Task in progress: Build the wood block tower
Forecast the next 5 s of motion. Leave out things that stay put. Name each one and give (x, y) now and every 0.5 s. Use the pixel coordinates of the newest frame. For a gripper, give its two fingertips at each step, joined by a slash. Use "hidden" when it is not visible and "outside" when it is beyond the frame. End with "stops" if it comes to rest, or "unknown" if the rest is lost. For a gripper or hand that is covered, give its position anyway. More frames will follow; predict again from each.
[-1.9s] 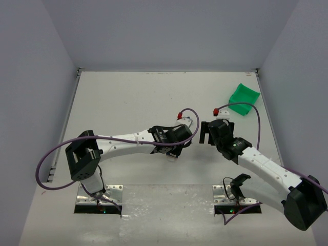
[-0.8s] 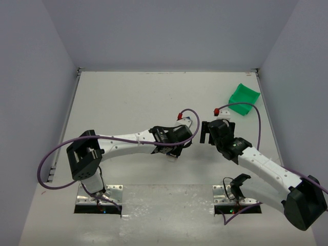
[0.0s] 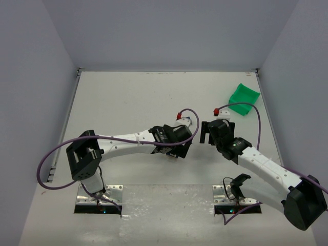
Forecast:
blue triangular block: (187, 120) (187, 120) (187, 120) (187, 120) (187, 120) (188, 120) hidden hidden hidden (217, 119) (217, 119)
robot's left gripper: (168, 144)/(181, 151) (167, 127)/(185, 134) (136, 96)/(155, 93) (136, 101)/(154, 102) (137, 100)/(155, 102) (137, 102)/(155, 102) (135, 100)/(153, 101) (134, 100)/(152, 101) (132, 99)/(150, 99) stops
robot's right gripper: (203, 134)/(221, 136) (197, 133)/(214, 132) (182, 110)/(199, 109) (181, 117)/(193, 109) (185, 123)/(191, 119) (192, 120)/(194, 119) (219, 119)/(221, 118) (217, 121)/(220, 119) (209, 123)/(217, 119) (200, 113)/(216, 113) (207, 121)/(222, 122)

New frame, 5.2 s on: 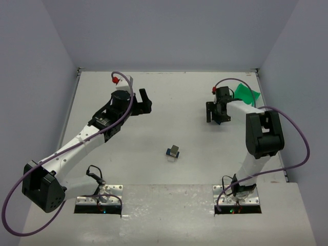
blue triangular block: (217, 119) hidden hidden hidden hidden hidden (220, 121) (220, 122) (219, 122) (205, 122) (176, 118)
robot's right gripper: (209, 121)/(220, 122) (219, 122)/(221, 122) (226, 118)/(228, 118) (223, 121)/(225, 120) (218, 126)/(224, 121) (204, 124)/(220, 120) (210, 113)/(226, 114) (214, 119)/(223, 119) (217, 120)/(222, 121) (209, 115)/(213, 114) (174, 124)/(177, 120)

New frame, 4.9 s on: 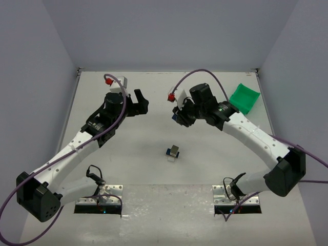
robot's right gripper: (177, 120)/(179, 116) (170, 142)/(173, 138) (172, 145)/(175, 141) (172, 147)/(175, 143) (173, 147)/(175, 143) (173, 148)/(175, 143) (172, 148)/(175, 144) (171, 149)/(174, 144) (172, 149)/(175, 144) (170, 152)/(176, 141) (172, 153)/(182, 136)

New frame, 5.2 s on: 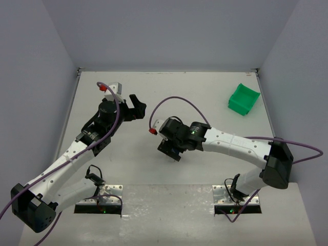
robot's right gripper: (174, 153)/(184, 137) (175, 153)/(185, 137) (175, 153)/(185, 137) (176, 153)/(186, 137) (176, 153)/(187, 137) (174, 156)/(183, 139) (173, 157)/(180, 141) (172, 155)/(177, 143) (173, 158)/(177, 147) (174, 155)/(177, 149) (174, 154)/(176, 150)

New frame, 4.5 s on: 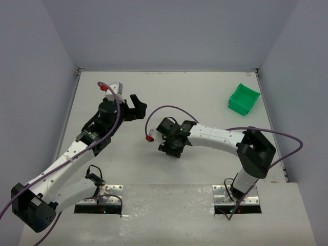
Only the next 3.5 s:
robot's left gripper: (127, 104)/(145, 104) (128, 104)/(145, 105) (128, 104)/(146, 105) (128, 105)/(146, 105) (128, 104)/(146, 105) (123, 104)/(140, 102) (96, 110)/(110, 100) (94, 109)/(107, 99)
robot's right gripper: (174, 155)/(177, 149) (174, 155)/(176, 150) (174, 156)/(177, 149) (172, 161)/(178, 145) (168, 151)/(176, 133) (185, 118)/(201, 112) (216, 131)/(232, 136) (222, 128)/(238, 134)

